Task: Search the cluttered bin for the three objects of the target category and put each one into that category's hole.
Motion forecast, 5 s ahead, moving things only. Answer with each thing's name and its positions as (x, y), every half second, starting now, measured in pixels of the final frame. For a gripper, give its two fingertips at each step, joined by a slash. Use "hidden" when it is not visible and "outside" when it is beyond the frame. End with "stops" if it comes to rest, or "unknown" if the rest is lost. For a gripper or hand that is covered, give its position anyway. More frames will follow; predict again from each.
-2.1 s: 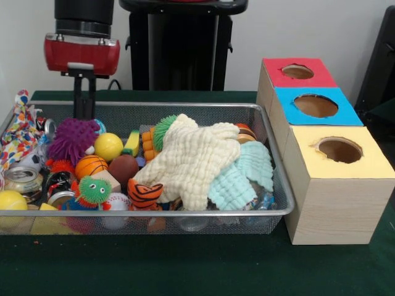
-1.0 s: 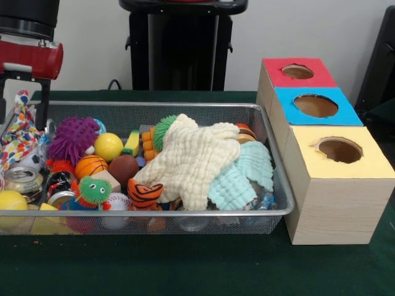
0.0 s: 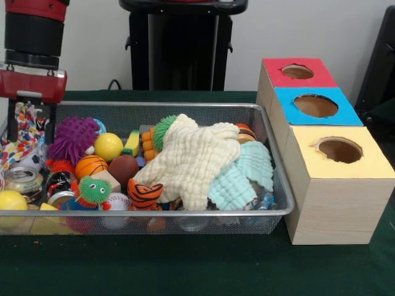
crumpled polka-dot paper: (19, 137) (20, 139) (19, 138) (20, 139) (19, 144) (19, 146) (19, 146) (19, 146) (18, 148) (15, 151) (15, 154)
gripper: (39, 142)/(11, 140) (44, 145)/(19, 144) (33, 139)/(8, 137) (42, 143)/(19, 141) (40, 155)/(17, 153) (39, 155)/(16, 153) (40, 155)/(16, 153) (38, 156)/(15, 154) (36, 158)/(12, 157) (34, 159)/(17, 158) (30, 161)/(30, 161)

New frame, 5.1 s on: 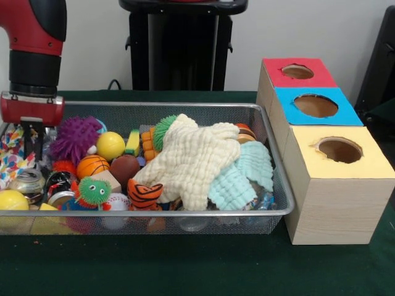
crumpled polka-dot paper: (15, 154) (32, 153) (54, 149) (65, 151) (90, 153) (110, 143) (128, 130) (158, 110) (206, 96) (253, 90) (295, 86)
purple spiky toy: (77, 139) (86, 138) (94, 135) (94, 135) (93, 136) stops
gripper: (30, 161)/(30, 161) (49, 167)/(49, 167) (88, 181)/(88, 181) (93, 171)/(93, 171) (114, 156)/(114, 156) (121, 136)/(121, 136) (130, 112)/(130, 112) (154, 91)/(154, 91) (203, 76)/(203, 76) (254, 70)/(254, 70) (303, 63)/(303, 63)

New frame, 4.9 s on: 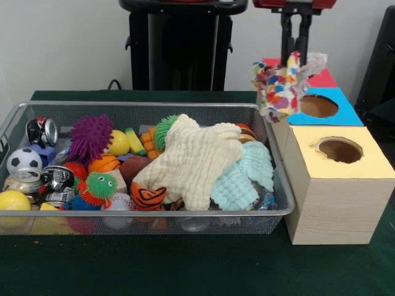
crumpled polka-dot paper: (286, 86) (330, 89) (364, 115) (373, 133) (365, 144) (343, 150) (329, 146) (325, 145) (330, 147) (338, 148) (348, 147)
gripper: (292, 65)/(292, 65) (341, 61)/(341, 61) (391, 79)/(391, 79) outside (383, 118)/(383, 118) (345, 134)/(345, 134) (313, 147)/(313, 147) (306, 150)/(306, 150) (307, 148)/(307, 148) (335, 138)/(335, 138) (347, 139)/(347, 139)

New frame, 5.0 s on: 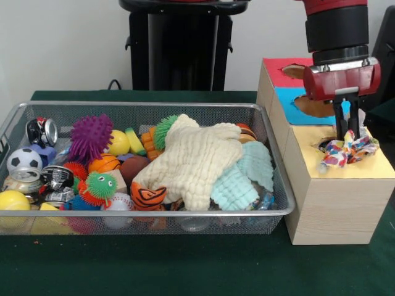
crumpled polka-dot paper: (348, 147) (343, 145) (344, 143) (342, 142) stops
gripper: (347, 140)/(347, 140) (337, 154)/(337, 154) (328, 167)/(328, 167) (322, 171)/(322, 171) (321, 170)/(321, 170) (324, 159)/(324, 159) (326, 162)/(326, 162) (330, 163)/(329, 163) (334, 163)/(329, 163) (334, 161)/(329, 161) (331, 160)/(331, 160)

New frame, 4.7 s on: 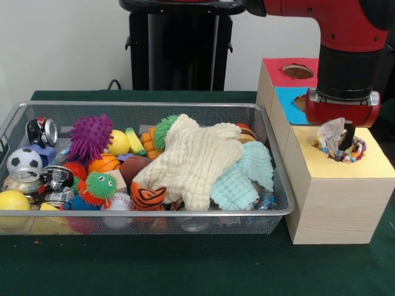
gripper: (334, 160)/(329, 160) (331, 160)/(331, 160) (330, 162)/(330, 162) (323, 168)/(323, 168) (324, 159)/(324, 159) (325, 144)/(325, 144) (324, 134)/(324, 134) (342, 134)/(315, 132) (347, 133)/(320, 130) (367, 117)/(339, 115) (359, 102)/(359, 102)

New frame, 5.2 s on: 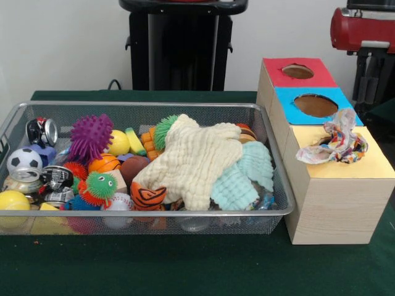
crumpled polka-dot paper: (336, 141) (336, 141) (336, 142) (337, 143) (339, 145) (340, 145) (341, 144) (339, 144) (341, 153) (343, 155) (340, 152)
gripper: (360, 101)/(360, 101) (355, 103)/(355, 103) (330, 127)/(330, 127) (320, 149)/(320, 149) (322, 158)/(322, 158) (326, 158)/(326, 158) (336, 152)/(336, 152) (329, 157)/(329, 157) (324, 180)/(324, 180) (326, 184)/(326, 184) (335, 181)/(335, 181)

